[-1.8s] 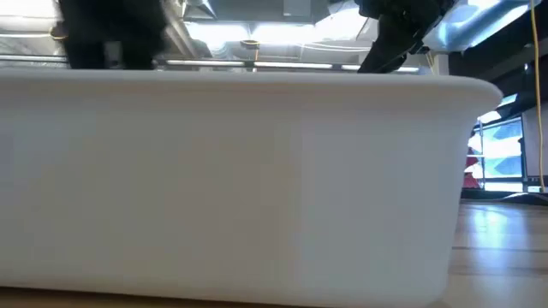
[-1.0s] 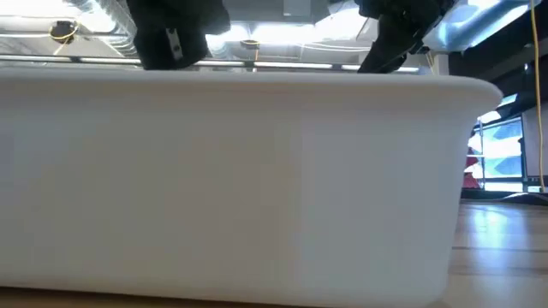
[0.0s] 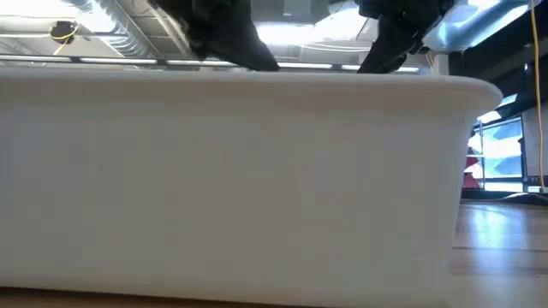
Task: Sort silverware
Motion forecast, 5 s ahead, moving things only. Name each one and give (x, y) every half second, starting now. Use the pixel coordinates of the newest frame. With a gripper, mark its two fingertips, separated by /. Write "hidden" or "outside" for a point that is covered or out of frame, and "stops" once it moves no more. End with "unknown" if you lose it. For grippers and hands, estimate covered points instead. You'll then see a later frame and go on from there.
left gripper: (250, 65)/(278, 69) (254, 79)/(284, 78) (253, 90)/(285, 86) (247, 88)/(277, 82) (246, 85)/(268, 73) (225, 86)/(247, 75) (205, 87)/(231, 82) stops
right gripper: (353, 84)/(372, 82) (338, 57)/(348, 65) (325, 38)/(328, 53) (316, 77)/(329, 88) (307, 133)/(327, 140) (304, 160)/(325, 166) (304, 165)/(323, 170) (305, 160)/(322, 166) (307, 151)/(323, 156) (308, 146)/(324, 151) (304, 166)/(321, 170)

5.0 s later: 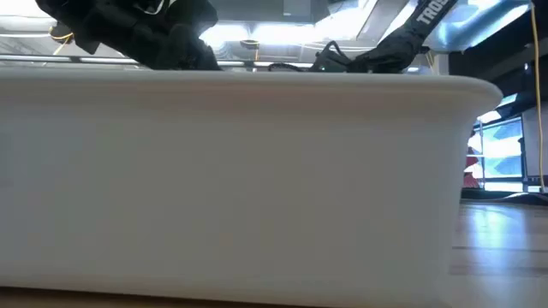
left gripper: (205, 87)/(230, 82) (205, 87)/(230, 82) (203, 87)/(228, 82) (197, 87)/(223, 82) (221, 83)/(244, 71) (243, 81)/(263, 62) (258, 82)/(274, 64) (271, 84)/(283, 66) (277, 85)/(287, 68) (284, 81)/(290, 72) (286, 79)/(289, 73)
right gripper: (304, 166)/(321, 170) (308, 173)/(315, 175) (307, 172)/(313, 174) (295, 121)/(301, 124) (304, 107)/(309, 110) (310, 95)/(314, 97) (306, 90)/(310, 93) (302, 87)/(306, 90) (299, 85)/(304, 88) (294, 79)/(298, 82) (293, 78)/(299, 84)

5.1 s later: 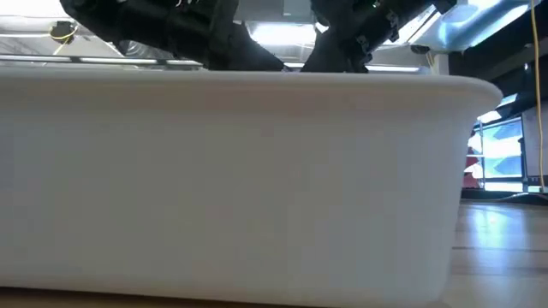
left gripper: (286, 79)/(289, 73) (285, 81)/(288, 76) (282, 82)/(285, 78) (275, 82)/(279, 79) (273, 83)/(278, 80) (276, 83)/(281, 80) (280, 83)/(285, 79) (284, 82)/(289, 79) (269, 87)/(274, 83) (248, 92)/(254, 89) (219, 85)/(225, 82)
right gripper: (293, 78)/(300, 85) (287, 77)/(298, 87) (292, 64)/(302, 74) (313, 33)/(318, 40) (325, 59)/(333, 66) (329, 74)/(341, 80) (332, 81)/(347, 88) (335, 88)/(354, 97) (354, 93)/(375, 101) (376, 96)/(400, 105) (412, 100)/(437, 108)

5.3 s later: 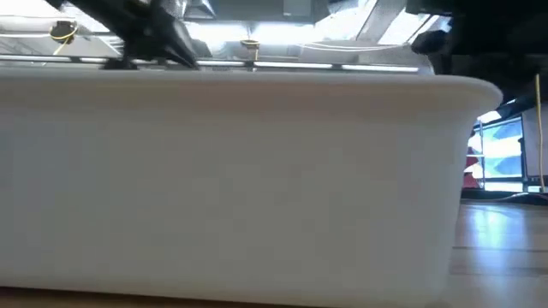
metal table knife: hidden (156, 23) (313, 2) (283, 18) (188, 29) (66, 31) (56, 33) hidden hidden hidden hidden
left gripper: (193, 69)/(200, 68) (124, 24)/(132, 19) outside outside outside outside outside outside outside outside outside
right gripper: (445, 103)/(469, 110) (445, 103)/(469, 110) (437, 101)/(461, 108) (434, 100)/(458, 107) stops

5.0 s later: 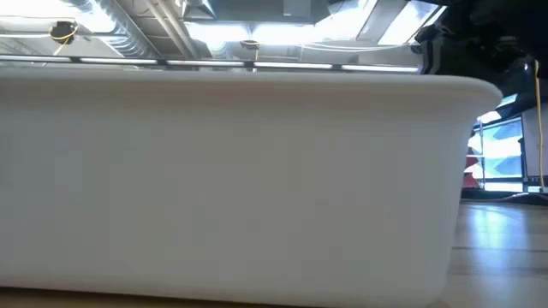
thin metal utensil: hidden hidden hidden hidden hidden hidden hidden hidden hidden (283, 50) (294, 47)
left gripper: outside (33, 51)/(137, 68) (147, 50)/(210, 54) (182, 94)/(221, 86) (184, 133)/(224, 128) (193, 165)/(224, 163) (199, 167)/(219, 165) (205, 169)/(214, 168) (247, 92)/(253, 88) (303, 22)/(306, 17) (313, 12)/(316, 6)
right gripper: (432, 99)/(456, 106) (420, 137)/(488, 150) (330, 124)/(368, 133) (325, 124)/(355, 131) (325, 124)/(355, 131) (325, 126)/(355, 133) (325, 118)/(351, 126) (324, 111)/(347, 120) (319, 75)/(330, 88) (307, 44)/(310, 53) (303, 24)/(305, 36)

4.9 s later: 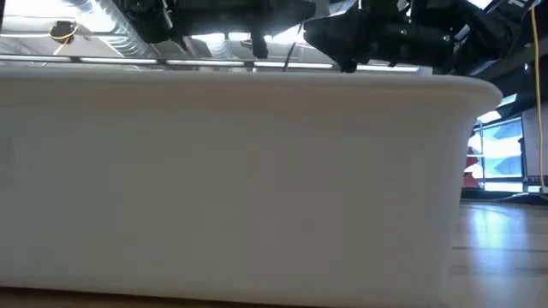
thin metal utensil: (293, 47) (297, 47) (297, 48) (297, 48) (297, 49) (297, 49) (297, 50) (298, 52) (299, 53) (301, 52) (305, 50)
left gripper: (313, 13)/(315, 7) (317, 11)/(320, 5) (318, 12)/(320, 6) (318, 13)/(321, 7) (319, 14)/(321, 8) (319, 15)/(321, 8) (319, 17)/(321, 9) (316, 25)/(320, 12) (312, 33)/(317, 18) (303, 33)/(307, 17) (293, 30)/(294, 16)
right gripper: (303, 25)/(305, 37) (302, 23)/(304, 35) (300, 20)/(299, 33) (299, 24)/(297, 32) (297, 28)/(297, 33) (297, 30)/(296, 34) (297, 31)/(296, 35) (296, 33)/(296, 39) (296, 34)/(297, 39) (298, 33)/(299, 38) (300, 31)/(302, 37)

